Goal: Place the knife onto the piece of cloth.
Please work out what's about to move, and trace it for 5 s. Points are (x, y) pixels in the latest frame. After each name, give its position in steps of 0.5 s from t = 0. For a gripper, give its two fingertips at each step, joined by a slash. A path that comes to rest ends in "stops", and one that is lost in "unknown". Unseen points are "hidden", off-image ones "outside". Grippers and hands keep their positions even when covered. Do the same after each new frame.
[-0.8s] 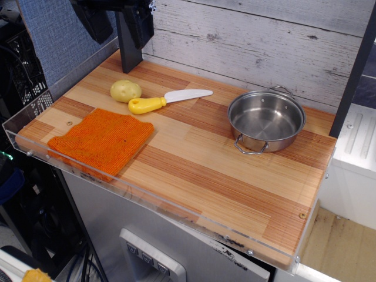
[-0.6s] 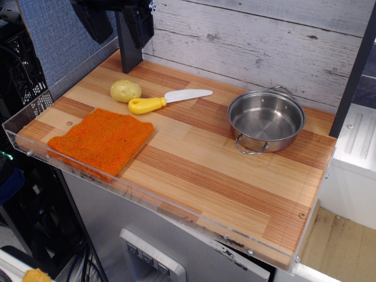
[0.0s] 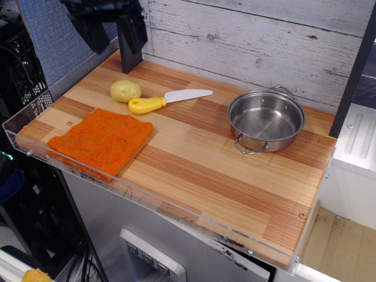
toy knife with yellow handle: (167, 100) (167, 100) (166, 100) (166, 99) (166, 99) (156, 89) (147, 79) (138, 70) (116, 111) (99, 135) (98, 136)
yellow toy potato: (126, 91) (125, 91) (124, 92) (123, 93) (121, 94) (112, 86) (104, 77) (95, 69) hidden (92, 68) (92, 68)
black robot gripper: (102, 51)/(137, 52) (125, 60)/(155, 65) (130, 72)/(159, 78) (136, 83)/(162, 92) (141, 95)/(166, 105) (135, 87)/(158, 96) (129, 79)/(150, 86) (123, 71)/(141, 77) (103, 113)/(121, 118) (88, 138)/(105, 142) (79, 142)/(107, 146)

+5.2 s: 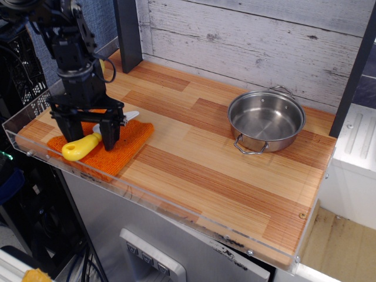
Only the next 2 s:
black robot gripper: (75, 143)/(110, 147) (66, 76)/(108, 81) (78, 48)/(121, 52) (91, 40)/(131, 47) (90, 38)/(130, 45)

